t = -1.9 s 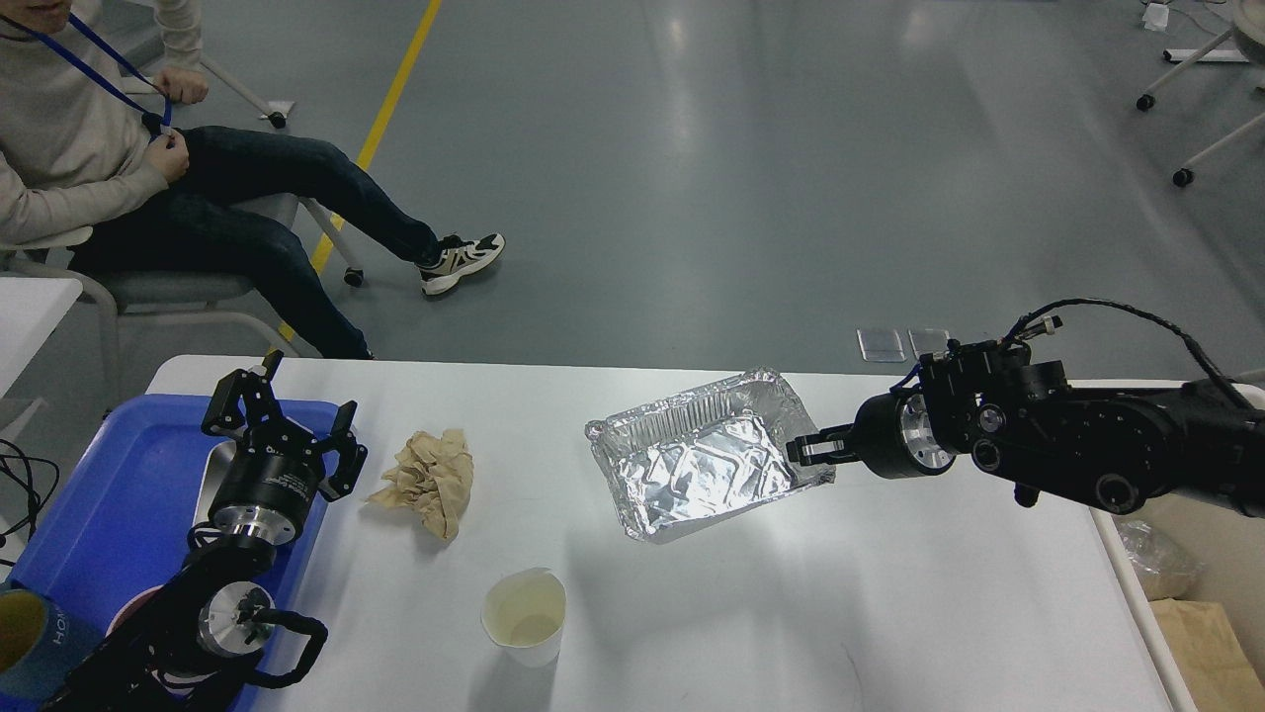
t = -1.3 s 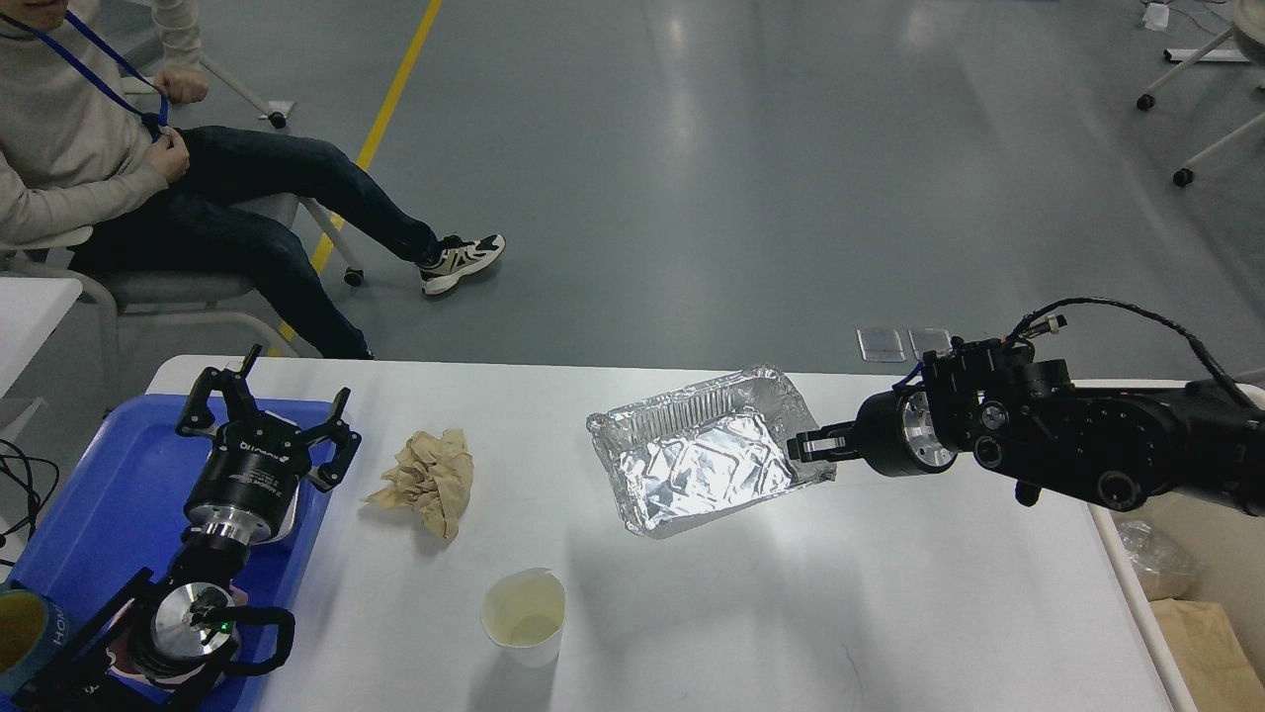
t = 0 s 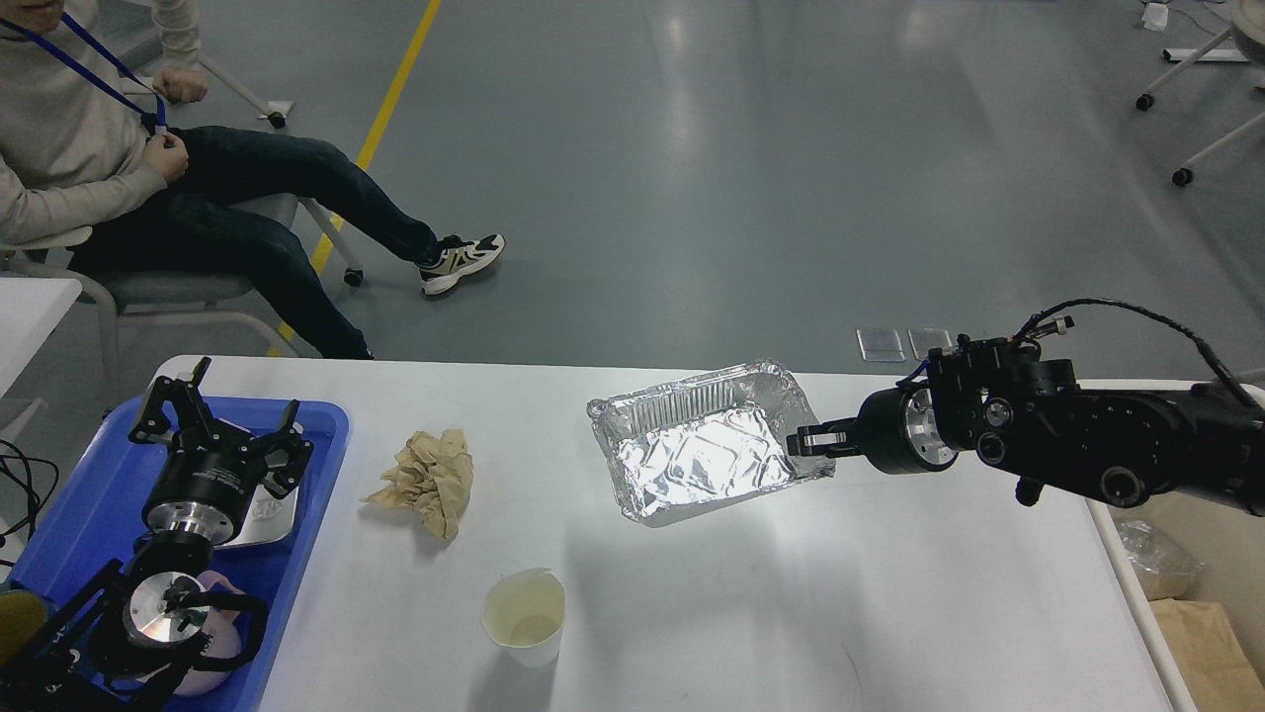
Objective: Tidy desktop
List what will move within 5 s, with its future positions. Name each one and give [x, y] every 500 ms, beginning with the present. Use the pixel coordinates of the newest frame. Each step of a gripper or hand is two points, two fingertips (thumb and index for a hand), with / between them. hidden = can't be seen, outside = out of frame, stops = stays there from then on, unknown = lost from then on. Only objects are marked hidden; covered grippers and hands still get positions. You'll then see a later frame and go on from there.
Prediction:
aluminium foil tray: [708, 443] [711, 439] [715, 434] [713, 429] [703, 427] [693, 425] [693, 426] [693, 427] [690, 424] [681, 426] [674, 424]
white paper cup: [526, 615] [526, 615] [526, 615] [526, 615] [526, 615] [526, 615] [526, 615] [526, 618] [500, 614] [422, 468] [479, 348]
robot's left gripper: [212, 359]/[291, 398] [172, 320]/[220, 391] [142, 361]/[152, 442] [172, 390]/[148, 466] [271, 406]/[220, 446] [457, 528]/[404, 538] [500, 592]/[466, 592] [511, 631]/[511, 631] [498, 602]/[498, 602] [352, 496]/[352, 496] [458, 296]/[458, 296]
robot's right gripper: [784, 443]/[784, 443] [789, 441]/[789, 441] [791, 436]/[791, 436] [789, 429]/[789, 429] [773, 432]/[773, 432] [766, 432]/[766, 432] [769, 433]/[769, 433] [767, 433]/[767, 433] [764, 432]/[764, 432] [754, 433]/[754, 433] [750, 429]/[750, 429]

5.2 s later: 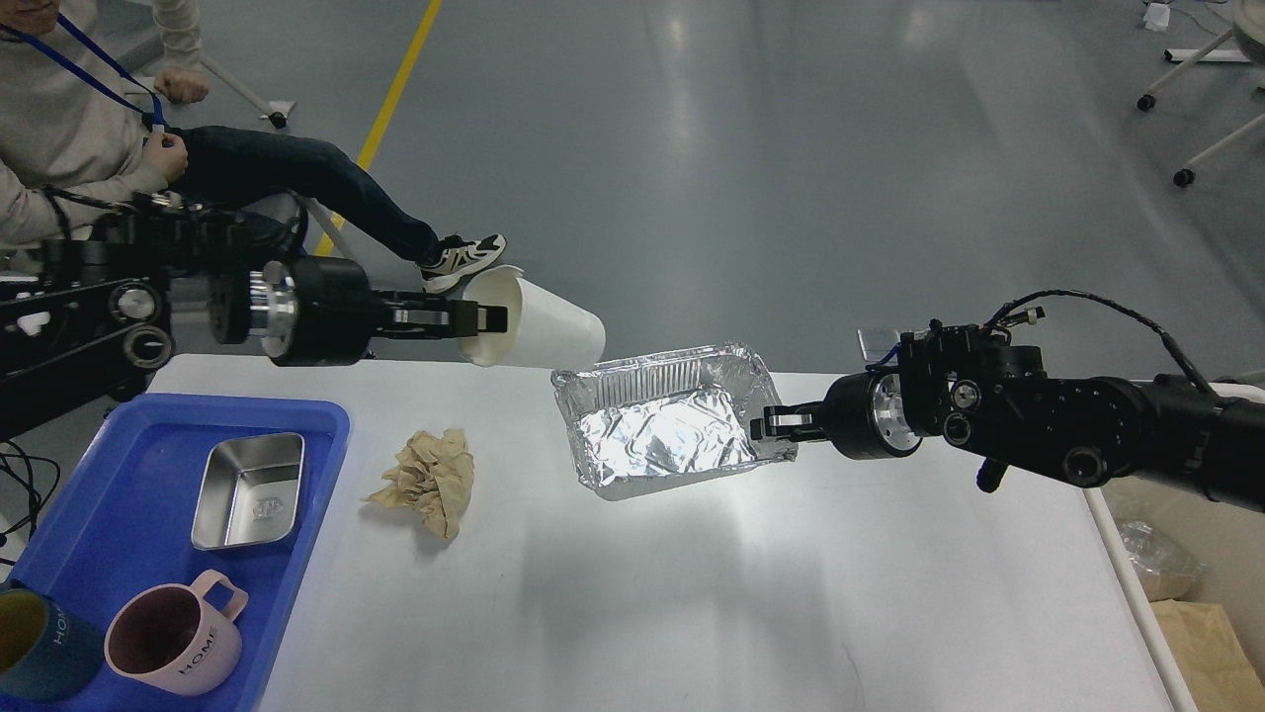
white paper cup: [530, 322] [640, 367] [685, 386] [686, 416] [668, 427] stops
robot's left gripper: [516, 317]/[515, 317] [623, 358]/[616, 357] [683, 347]/[637, 341] [696, 307]/[650, 307] [520, 260]/[472, 274] [308, 340]/[260, 362] [124, 383]/[68, 417] [186, 440]/[132, 473] [354, 423]/[298, 454] [407, 437]/[351, 464] [453, 480]/[439, 485]

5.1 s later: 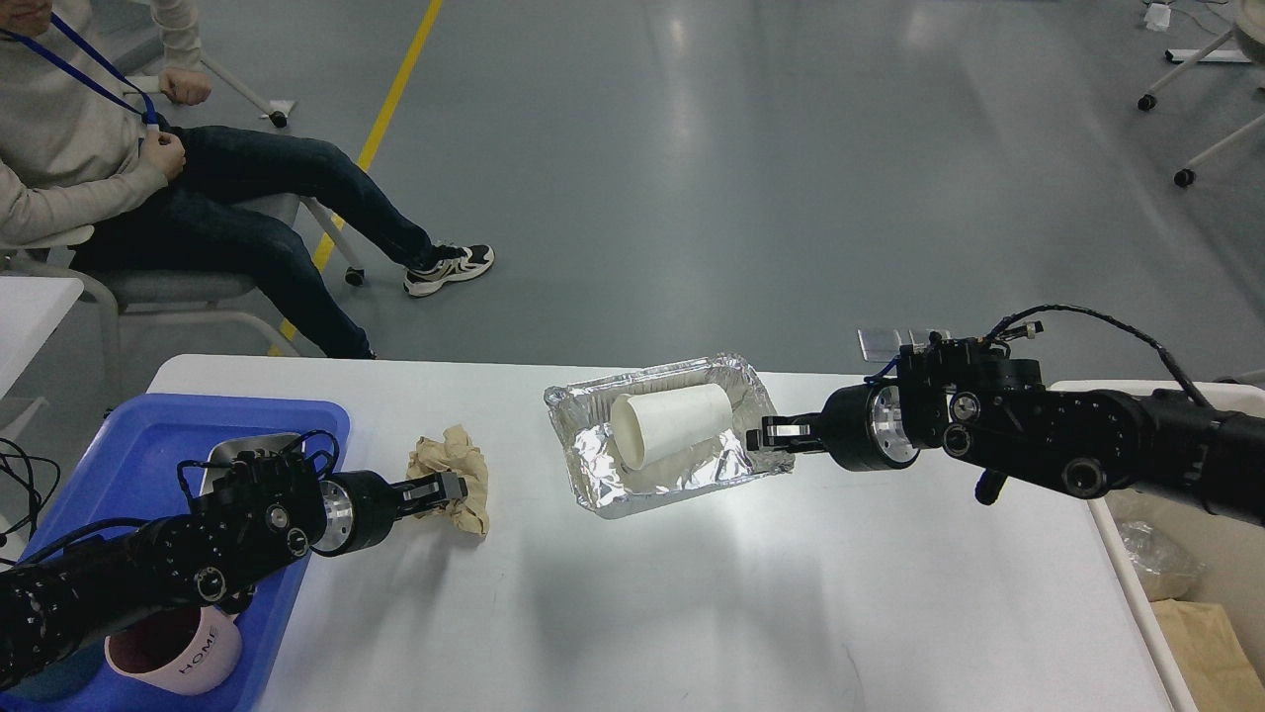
aluminium foil tray: [668, 435] [667, 439] [663, 442] [647, 447] [635, 448] [636, 444] [646, 441] [680, 438] [761, 428] [889, 394] [1020, 380]
white paper cup: [670, 425] [669, 429] [665, 432] [652, 436] [642, 438] [642, 434] [652, 430] [682, 423] [762, 412] [885, 378] [1015, 364]
crumpled brown paper: [447, 481] [409, 447] [338, 395] [407, 349] [610, 398] [662, 444] [672, 461] [706, 454] [783, 441] [905, 406] [1031, 389]
hand on the left: [158, 129]/[176, 138] [155, 129]/[175, 138] [145, 128]/[164, 138] [107, 127]/[123, 134] [60, 127]/[76, 133] [37, 126]/[54, 133] [49, 126]/[65, 133] [80, 127]/[96, 133] [124, 121]/[143, 129] [183, 115]/[203, 123] [227, 110]/[249, 116]
hand on the right: [158, 83]/[168, 97] [157, 82]/[167, 95] [149, 81]/[160, 95] [122, 81]/[134, 95] [82, 79]/[94, 93] [64, 80]/[76, 94] [71, 81]/[82, 95] [92, 80]/[103, 94] [129, 78]/[141, 92] [177, 75]/[190, 88] [216, 71]/[228, 85]
robot's left gripper: [449, 486]/[445, 488] [436, 450]/[436, 450] [311, 403]/[311, 403] [442, 315]/[442, 315] [617, 398]/[616, 398] [672, 449]/[634, 435] [660, 373]/[599, 361] [484, 195]/[443, 234] [294, 217]/[313, 287] [187, 257]/[260, 321] [153, 308]/[237, 360]
robot's right gripper: [743, 438]/[743, 438] [740, 445]/[740, 445] [737, 448]/[737, 448] [724, 450]/[724, 450] [710, 448]/[710, 448] [711, 442]/[711, 442] [712, 444]/[712, 444] [753, 443]/[753, 443] [825, 447]/[825, 447] [947, 429]/[947, 429] [1105, 434]/[1105, 434]

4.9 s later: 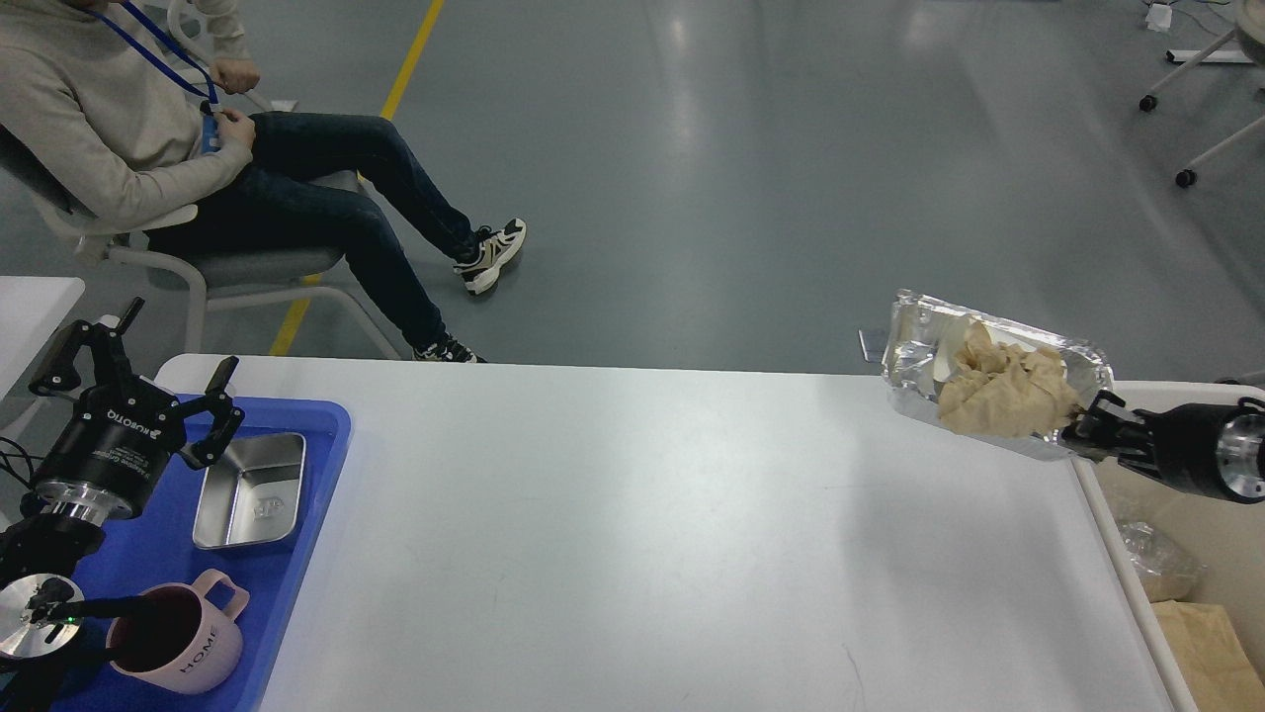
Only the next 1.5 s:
aluminium foil tray: [996, 376] [1175, 407] [1201, 608] [1200, 623]
white paper cup: [990, 360] [1171, 389] hidden hidden
crumpled brown paper: [1006, 386] [1190, 411] [1170, 596] hidden
hand on the left: [223, 111]/[245, 117] [251, 107]/[271, 115] [222, 115]/[244, 121] [185, 113]/[206, 121]
hand on the right: [214, 71]/[225, 85] [235, 73]/[247, 87] [206, 75]/[220, 89] [175, 75]/[188, 89]
robot's right gripper: [1072, 428]/[1072, 428] outside outside [1129, 336]/[1132, 408]

